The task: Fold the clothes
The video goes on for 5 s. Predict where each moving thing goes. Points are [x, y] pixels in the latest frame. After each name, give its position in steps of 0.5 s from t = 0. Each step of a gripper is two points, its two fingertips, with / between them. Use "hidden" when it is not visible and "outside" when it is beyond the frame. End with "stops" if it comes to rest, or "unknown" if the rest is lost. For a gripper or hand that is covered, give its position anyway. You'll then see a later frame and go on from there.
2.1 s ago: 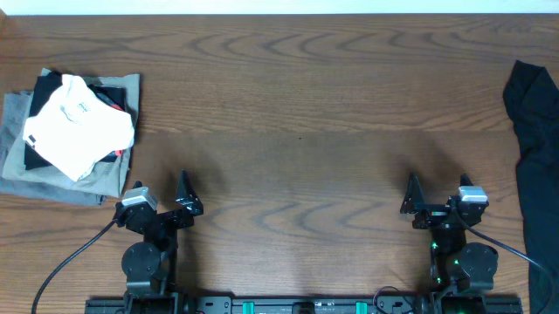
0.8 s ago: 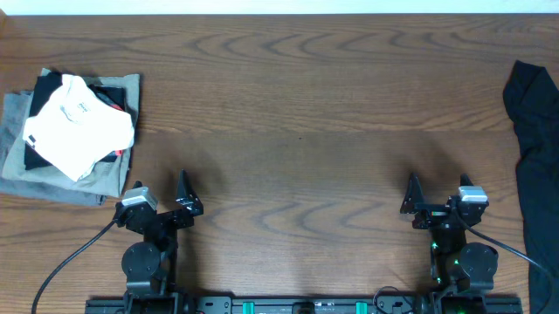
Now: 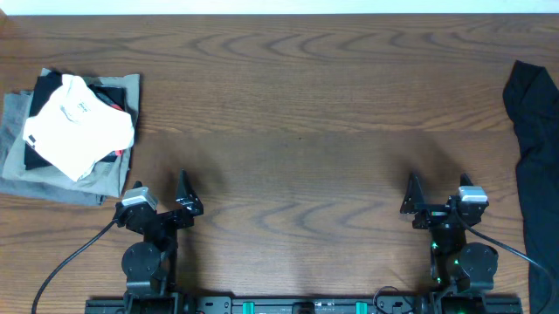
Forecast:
robot's right gripper: [414, 174]/[460, 175] [392, 181]/[424, 174] [418, 158]/[459, 152] [483, 77]/[535, 95] [552, 95]/outside outside outside outside outside outside outside

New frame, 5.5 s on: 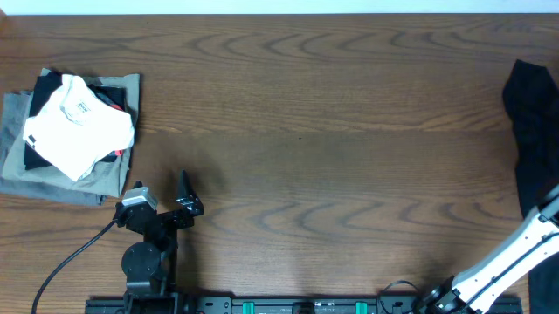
black t-shirt with white logo: [541, 174] [515, 160] [449, 133] [377, 126] [335, 135] [318, 143] stops
robot's right gripper: [547, 107]/[547, 107] [438, 73]/[438, 73] [327, 73]/[327, 73] [233, 115]/[233, 115] [195, 161]/[195, 161] [186, 174]/[205, 163] [288, 114]/[333, 98] [377, 89]/[426, 93] [401, 144]/[449, 154] [382, 163]/[422, 169] [380, 158]/[413, 159]

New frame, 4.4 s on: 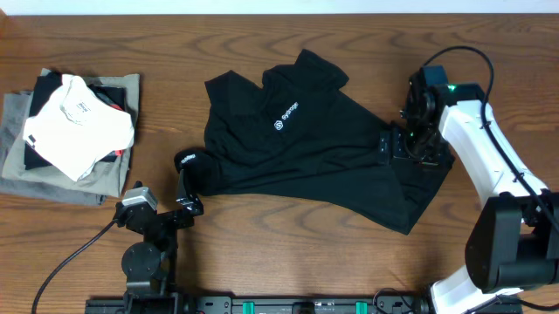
robot's left gripper: [140, 183]/[184, 175] [140, 183]/[184, 175] [140, 183]/[184, 175] [140, 183]/[184, 175] [140, 183]/[184, 175] [140, 183]/[184, 175] [140, 183]/[184, 175] [142, 183]/[184, 175] [154, 180]/[195, 168] [174, 181]/[208, 160] [177, 183]/[204, 161]
robot's right gripper: [382, 162]/[424, 169] [380, 160]/[414, 162] [376, 164]/[408, 162] [371, 171]/[400, 169] [376, 173]/[388, 172] [384, 177]/[386, 177] [394, 161]/[394, 161] stops

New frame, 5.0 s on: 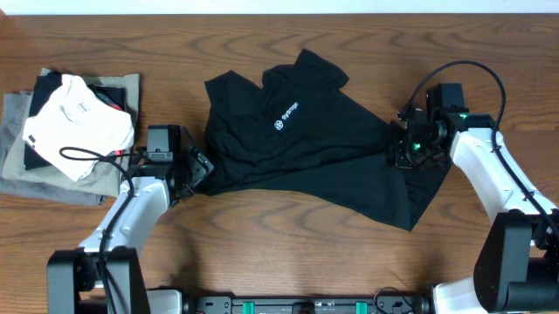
black t-shirt with white logo: [317, 142] [317, 142] [318, 139] [325, 149] [333, 165] [341, 181] [336, 133] [326, 155] [357, 182] [339, 133] [333, 115]
robot's left gripper: [177, 183]/[204, 161] [187, 179]/[196, 171] [185, 168]/[185, 167] [159, 162]/[160, 162] [138, 159]/[139, 158] [131, 120]/[132, 120] [162, 72]/[163, 72] [148, 129]/[149, 129] [118, 90]/[120, 89] [195, 15]/[196, 15] [188, 26]/[226, 11]
robot's right gripper: [391, 162]/[391, 162] [391, 162]/[391, 162] [399, 154]/[399, 154] [427, 146]/[427, 146] [492, 135]/[492, 135] [542, 123]/[542, 123] [527, 82]/[527, 82] outside outside [497, 20]/[497, 20] [435, 19]/[465, 31]

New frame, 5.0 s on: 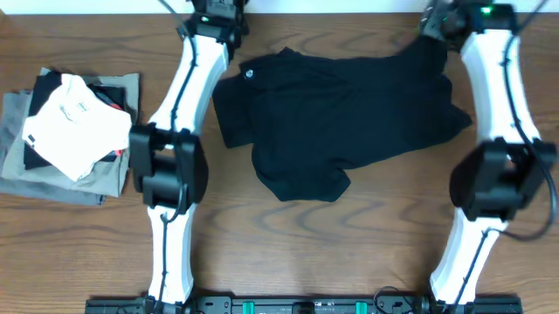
robot's left gripper: [189, 29]/[228, 15] [186, 60]/[227, 53] [225, 115]/[272, 110] [277, 156]/[321, 162] [316, 177]/[355, 192] [312, 192]/[349, 206] [318, 194]/[345, 206] [321, 199]/[338, 205] [322, 199]/[337, 205] [322, 202]/[332, 206] [317, 212]/[318, 212]
robot's right gripper: [430, 21]/[464, 35] [428, 53]/[470, 66] [445, 65]/[489, 82] [498, 74]/[538, 98] [480, 93]/[514, 112] [478, 94]/[511, 113] [478, 96]/[505, 112] [466, 107]/[486, 120] [458, 116]/[475, 128] [464, 121]/[467, 123] [469, 135]/[469, 135]

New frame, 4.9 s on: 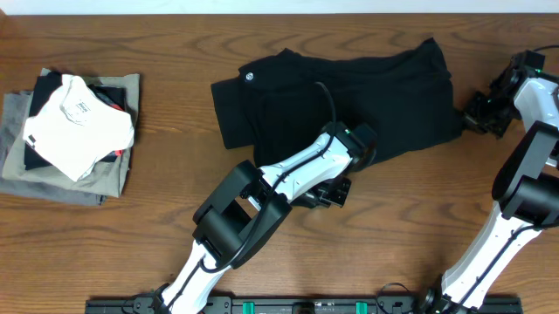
black t-shirt with white logo: [333, 114] [341, 134] [350, 151] [353, 154] [355, 155] [355, 155] [355, 155] [355, 156] [356, 161] [355, 169] [354, 169]
robot's left gripper: [323, 207]/[324, 208] [305, 219]/[306, 219] [277, 223]/[278, 224] [259, 211]/[288, 231] [282, 208]/[317, 229] [292, 208]/[328, 229] [300, 203]/[322, 215] [307, 211]/[308, 212] [276, 237]/[277, 238] [258, 235]/[283, 247] [261, 210]/[303, 228]
robot's right gripper: [466, 128]/[466, 128] [500, 137]/[500, 137] [528, 159]/[528, 159] [517, 147]/[542, 167] [503, 129]/[532, 151] [496, 118]/[523, 139] [496, 117]/[521, 137] [496, 118]/[520, 136] [496, 118]/[520, 136] [495, 117]/[520, 136] [476, 98]/[497, 113]

